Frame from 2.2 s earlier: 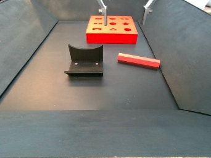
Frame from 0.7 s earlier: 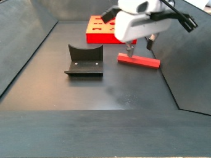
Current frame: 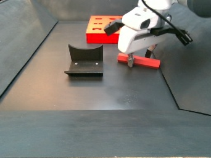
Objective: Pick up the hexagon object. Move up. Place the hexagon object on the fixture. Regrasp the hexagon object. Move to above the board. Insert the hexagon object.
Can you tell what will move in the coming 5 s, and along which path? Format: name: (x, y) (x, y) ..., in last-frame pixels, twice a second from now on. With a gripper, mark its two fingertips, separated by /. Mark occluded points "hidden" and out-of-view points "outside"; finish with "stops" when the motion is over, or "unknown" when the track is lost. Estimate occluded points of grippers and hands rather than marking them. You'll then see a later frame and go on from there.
red hexagonal peg: (139, 61) (141, 62) (142, 62) (143, 59) (144, 53) (146, 42) (147, 31) (144, 24) (140, 18) (134, 14) (121, 14)
gripper: (131, 65)/(145, 59) (135, 64)/(141, 61) (136, 64)/(143, 61) (136, 63)/(143, 60) (137, 55)/(144, 52) (139, 46)/(146, 44) (141, 34)/(149, 32) (145, 17)/(153, 16) (137, 16)/(147, 15) (125, 16)/(136, 16) (114, 16)/(125, 17)

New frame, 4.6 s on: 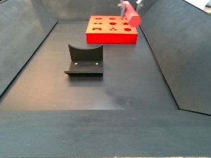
red hexagonal peg: (132, 14) (118, 15) (109, 16) (99, 16) (92, 18) (88, 27) (86, 41) (86, 49) stops
gripper: (122, 16)/(134, 16) (111, 16)/(122, 17) (102, 16)/(114, 16) (93, 15)/(105, 15) (83, 14)/(96, 14) (79, 20)/(91, 20) (80, 41)/(91, 40) (79, 51)/(90, 51) (72, 49)/(96, 49) (69, 33)/(95, 33) (66, 15)/(93, 14)

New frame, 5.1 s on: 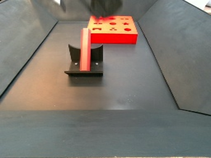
red hexagonal peg: (85, 50) (85, 50) (85, 50) (85, 50) (85, 50) (85, 50) (85, 50) (85, 50) (85, 50) (86, 50) (81, 40)
gripper: (66, 10)/(93, 9) outside outside outside outside outside outside (70, 7)/(97, 5) (73, 28)/(97, 26) (75, 42)/(98, 40) (77, 34)/(88, 34)

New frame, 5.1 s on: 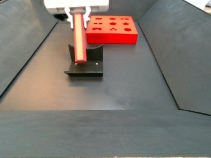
red hexagonal peg: (79, 38) (72, 21) (66, 7) hidden hidden hidden hidden (127, 1) (128, 6) (129, 11) (131, 16)
gripper: (75, 31)/(86, 30) (66, 11)/(79, 10) outside outside outside outside outside outside outside (126, 2)/(134, 3) (127, 10)/(134, 11)

